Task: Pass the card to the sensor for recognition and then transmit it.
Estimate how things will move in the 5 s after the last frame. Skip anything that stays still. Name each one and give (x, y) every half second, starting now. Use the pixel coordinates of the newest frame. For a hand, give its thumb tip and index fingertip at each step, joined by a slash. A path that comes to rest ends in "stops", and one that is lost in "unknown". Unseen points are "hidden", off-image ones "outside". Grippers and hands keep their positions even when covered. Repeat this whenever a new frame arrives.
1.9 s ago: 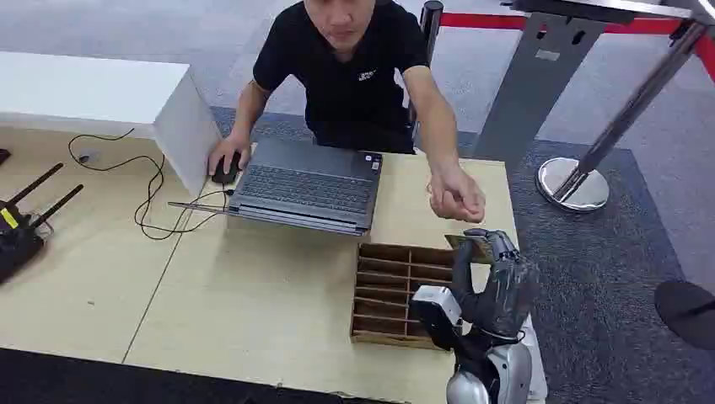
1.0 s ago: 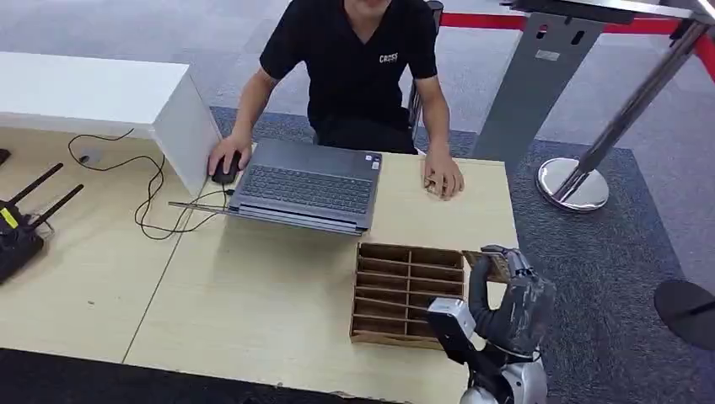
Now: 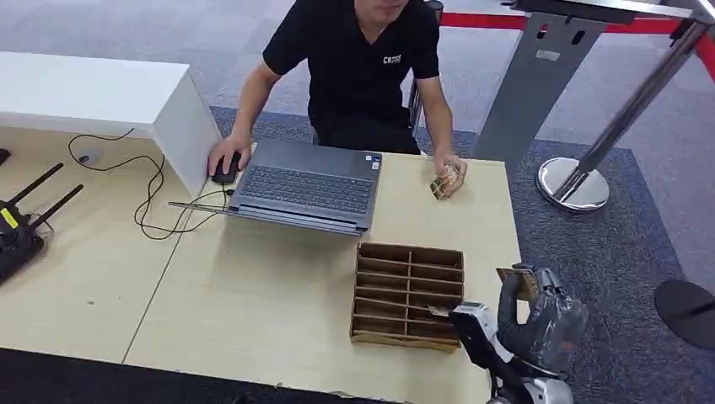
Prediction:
yellow printed card: (521, 283) (533, 287) (543, 290) (535, 294) hidden hidden hidden hidden hidden hidden hidden
small stack of yellow cards: (444, 183) hidden hidden (154, 53) (118, 94) (116, 90) stops
five-fingered robot hand: (515, 276)/(514, 267) (527, 278)/(530, 272) (536, 281)/(543, 277) (518, 286)/(521, 281) (504, 291)/(506, 284) (500, 298)/(502, 291) (502, 305)/(505, 299) (511, 317)/(514, 309) (514, 324)/(516, 316) (512, 328)/(514, 320) (509, 331)/(513, 324)
human hand on the left: (241, 167)/(226, 172) (297, 105)/(293, 113) (329, 54)/(330, 66) (163, 60)/(134, 60) (120, 105)/(87, 108) (110, 101)/(93, 97) stops
human hand on the right: (440, 174)/(447, 193) (389, 118)/(384, 129) (336, 57)/(316, 70) (286, 63)/(278, 75) (284, 109)/(277, 121) (309, 119)/(300, 133) (316, 124)/(307, 138) stops

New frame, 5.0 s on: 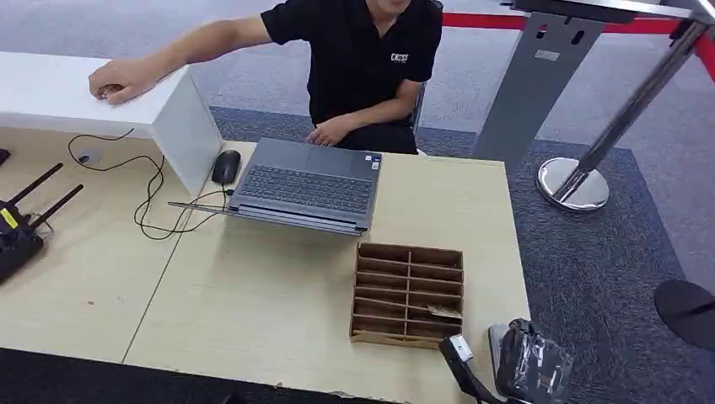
yellow printed card: hidden hidden hidden (495, 268) (449, 249) (435, 239) (427, 231) (404, 205) (356, 135) hidden (126, 72)
small stack of yellow cards: (115, 88) (117, 89) (120, 89) (123, 89) (124, 89) (124, 89) (124, 89) (124, 89) (125, 88) (126, 87) (132, 87)
five-fingered robot hand: (509, 331)/(513, 324) (516, 310)/(520, 302) (513, 285)/(517, 277) (485, 260)/(486, 252) (439, 243)/(437, 234) (427, 234)/(426, 224) (421, 230)/(426, 213) (403, 242)/(437, 192) (398, 252)/(456, 186) (419, 268)/(478, 197) (447, 264)/(522, 210)
human hand on the left: (109, 102)/(96, 96) (109, 99)/(91, 93) (119, 95)/(98, 92) (137, 92)/(117, 93) (143, 92)/(122, 94) (145, 89)/(124, 94) (145, 86)/(125, 94) (146, 85)/(124, 92) (180, 77)/(162, 87) (282, 72)/(269, 92) (145, 79)/(107, 73)
human hand on the right: (315, 126)/(306, 140) (318, 118)/(308, 130) (367, 135)/(362, 144) (434, 182)/(441, 188) (425, 214)/(439, 220) (417, 223)/(431, 231) (412, 222)/(424, 236) (403, 193)/(411, 219) (352, 130)/(342, 138) (305, 83)/(295, 93) (284, 114)/(277, 125)

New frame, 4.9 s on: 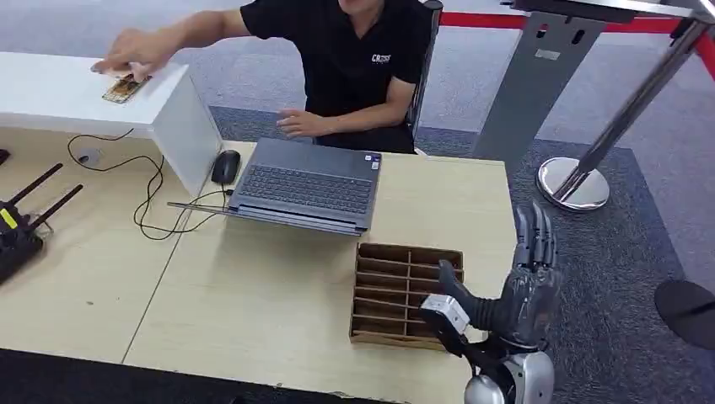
yellow printed card: (120, 70) (153, 79) (171, 84) (163, 82) (148, 78) (141, 88) stops
small stack of yellow cards: (126, 87) (154, 86) (169, 85) (162, 83) (148, 79) (141, 89) stops
five-fingered robot hand: (444, 262)/(520, 208) (462, 269)/(532, 219) (477, 277)/(541, 229) (484, 284)/(544, 234) (489, 290)/(543, 236) (488, 304)/(524, 246) (484, 316)/(508, 254) (481, 327)/(499, 261) (463, 333)/(479, 265) (440, 336)/(456, 268) (435, 337)/(450, 271)
human hand on the left: (139, 78)/(98, 70) (171, 83)/(141, 85) (187, 88)/(163, 93) (174, 91)/(154, 90) (153, 89)/(138, 87) (148, 92)/(123, 90) (153, 96)/(131, 95) stops
human hand on the right: (283, 112)/(277, 123) (289, 123)/(278, 133) (295, 131)/(282, 139) (302, 133)/(290, 141) stops

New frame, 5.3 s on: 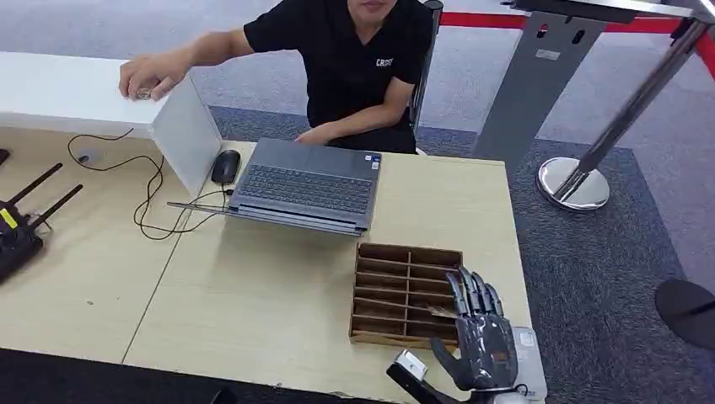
yellow printed card: (445, 311) (445, 311) (445, 311) (445, 311) (444, 310) (439, 301) (433, 298) (433, 298) (437, 305) (438, 311) (438, 311)
five-fingered robot hand: (435, 340)/(449, 273) (442, 333)/(458, 271) (444, 329)/(462, 269) (446, 324)/(464, 270) (452, 315)/(460, 286) (456, 308)/(457, 295) (452, 316)/(458, 281) (447, 325)/(466, 264) stops
human hand on the left: (153, 96)/(131, 96) (153, 96)/(131, 96) (153, 96)/(131, 96) (153, 96)/(131, 96) (153, 96)/(131, 96) (154, 96)/(131, 96) (151, 93)/(131, 94) (147, 88)/(132, 90) (150, 92)/(136, 95) (151, 94)/(134, 98) (182, 93)/(164, 93)
human hand on the right: (306, 133)/(295, 141) (306, 133)/(295, 141) (306, 133)/(295, 141) (306, 133)/(295, 141) (306, 133)/(295, 141) (307, 133)/(296, 141) (325, 130)/(314, 134) (355, 125)/(345, 123) (437, 275)/(446, 300) (383, 179)/(375, 186) (408, 195)/(408, 204)

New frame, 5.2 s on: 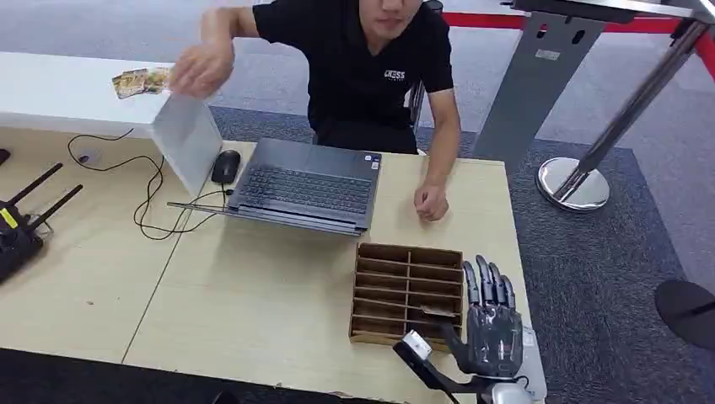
yellow printed card: (438, 311) (440, 294) (443, 283) (445, 297) stops
five-fingered robot hand: (447, 324)/(466, 262) (439, 321)/(459, 260) (433, 319)/(453, 258) (432, 317)/(452, 257) (429, 306)/(452, 246) (426, 300)/(450, 241) (425, 307)/(448, 247) (428, 313)/(449, 253) stops
human hand on the left: (194, 93)/(175, 90) (322, 195)/(316, 198) (425, 280)/(425, 287) (400, 273)/(381, 281) (253, 166)/(225, 174) (167, 104)/(131, 109) stops
human hand on the right: (418, 202)/(421, 211) (419, 208)/(422, 216) (420, 213)/(423, 221) (423, 215)/(425, 222) (429, 211)/(433, 218) (433, 208)/(437, 214) stops

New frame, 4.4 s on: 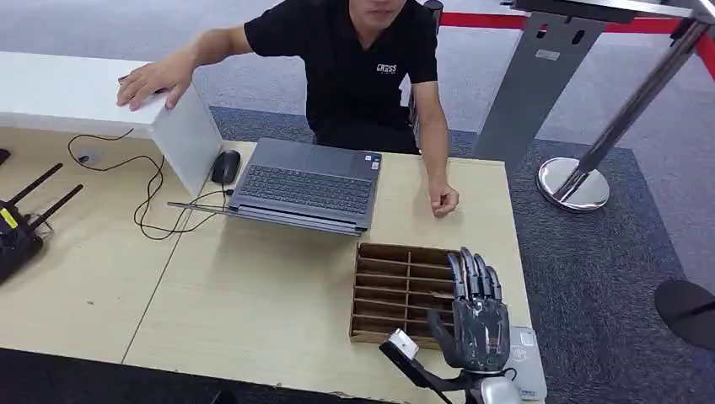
five-fingered robot hand: (431, 312)/(451, 254) (431, 310)/(452, 253) (431, 306)/(451, 252) (435, 299)/(447, 264) (442, 292)/(444, 282) (439, 295)/(446, 275) (436, 301)/(450, 262) (435, 308)/(456, 249) stops
human hand on the right: (435, 205)/(437, 212) (435, 205)/(437, 212) (435, 205)/(437, 212) (435, 205)/(437, 212) (435, 204)/(437, 211) (436, 204)/(438, 212) (437, 204)/(442, 214) (440, 204)/(449, 218) (431, 221)/(448, 235) (445, 221)/(454, 243) (449, 195)/(453, 210)

